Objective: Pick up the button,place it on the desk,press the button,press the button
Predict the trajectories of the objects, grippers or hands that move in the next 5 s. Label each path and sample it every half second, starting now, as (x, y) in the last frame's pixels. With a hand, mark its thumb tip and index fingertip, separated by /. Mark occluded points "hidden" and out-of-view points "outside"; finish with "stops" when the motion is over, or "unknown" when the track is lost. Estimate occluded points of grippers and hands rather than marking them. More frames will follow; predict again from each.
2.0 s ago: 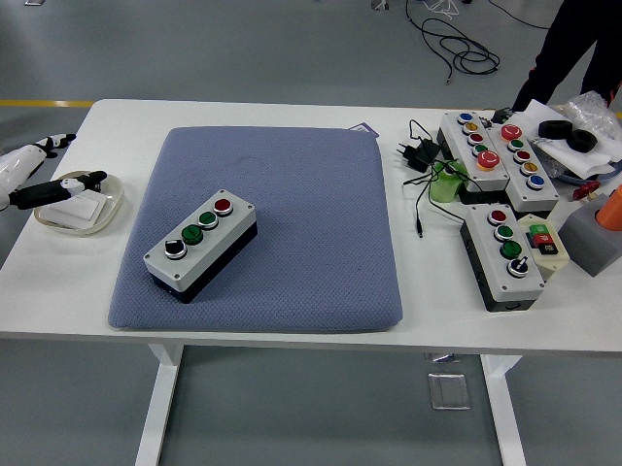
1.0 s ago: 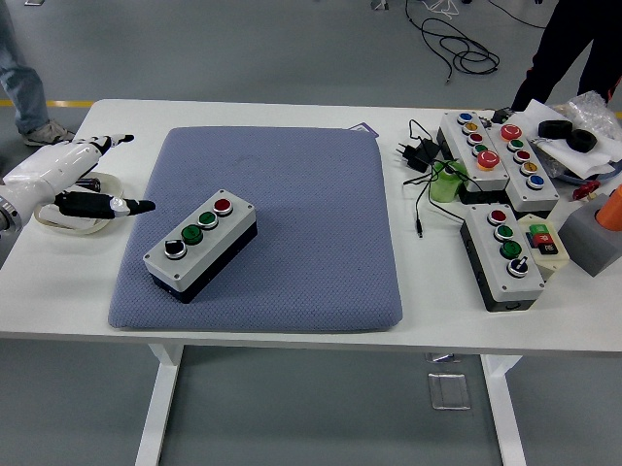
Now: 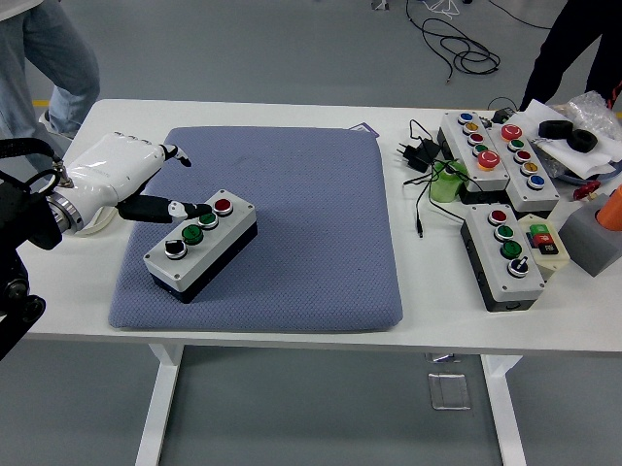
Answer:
grey push-button box: (200, 246) (200, 246) (200, 246) (200, 246) (202, 248) (203, 247) (209, 244) (225, 243) (245, 242) (254, 244) (252, 253)
white five-fingered robot hand: (210, 209)/(190, 164) (236, 213)/(201, 152) (249, 228)/(212, 172) (242, 241)/(203, 191) (242, 259)/(205, 203) (242, 249)/(209, 204) (246, 247)/(219, 203) (258, 252)/(244, 203) (274, 257)/(272, 204) (282, 262)/(284, 208) (279, 270)/(281, 217)
bystander's hand: outside (108, 12)/(115, 17) (101, 17)/(106, 24) (77, 9)/(81, 14) (95, 5)/(98, 10) (96, 8)/(99, 13) (97, 8)/(100, 12) (98, 9)/(101, 14) (97, 10)/(100, 15) (93, 10)/(97, 16) (90, 10)/(94, 16)

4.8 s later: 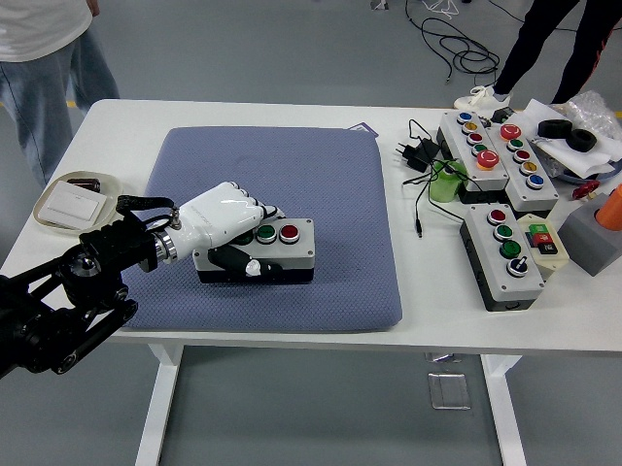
white five-fingered robot hand: (281, 268)/(283, 215) (277, 274)/(278, 222) (273, 272)/(274, 221) (263, 275)/(281, 214) (262, 276)/(289, 206) (267, 270)/(287, 196) (269, 255)/(284, 177) (261, 196)/(261, 102) (268, 203)/(257, 151) (271, 229)/(259, 198) (272, 247)/(260, 225)
bystander's hand: (91, 10)/(95, 16) (89, 10)/(92, 17) (82, 20)/(87, 27) (83, 35)/(90, 41) (96, 34)/(102, 41) (104, 29)/(111, 35) (107, 30)/(114, 36) (108, 29)/(115, 35) (106, 30)/(113, 37) (106, 31)/(112, 37) (109, 26)/(114, 32)

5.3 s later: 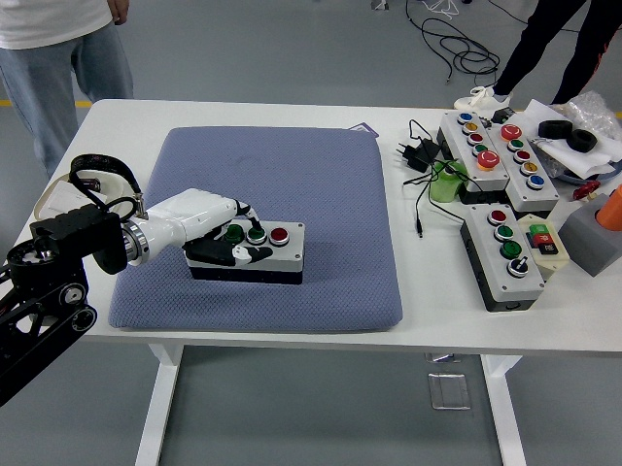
white five-fingered robot hand: (272, 251)/(259, 231) (267, 254)/(257, 233) (272, 255)/(262, 233) (295, 249)/(287, 222) (298, 248)/(289, 222) (295, 258)/(285, 235) (292, 260)/(282, 237) (263, 217)/(254, 196) (194, 110)/(188, 94) (140, 100)/(144, 98) (110, 116)/(121, 123)
bystander's hand: (114, 18)/(119, 24) (116, 13)/(123, 18) (96, 20)/(107, 26) outside outside outside outside outside outside outside outside

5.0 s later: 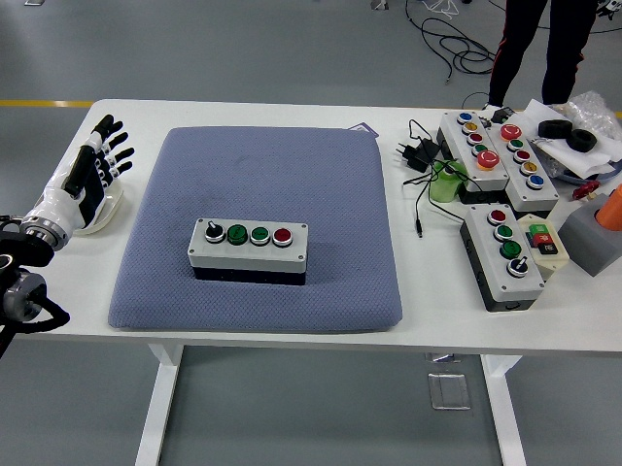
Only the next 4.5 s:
white five-fingered robot hand: (110, 116)/(121, 123) (111, 119)/(114, 125) (103, 105)/(114, 110) (88, 94)/(105, 101) (90, 99)/(104, 106) (108, 120)/(103, 117) (128, 144)/(98, 116) (119, 133)/(89, 104) (88, 110)/(84, 106) (70, 104)/(77, 110)

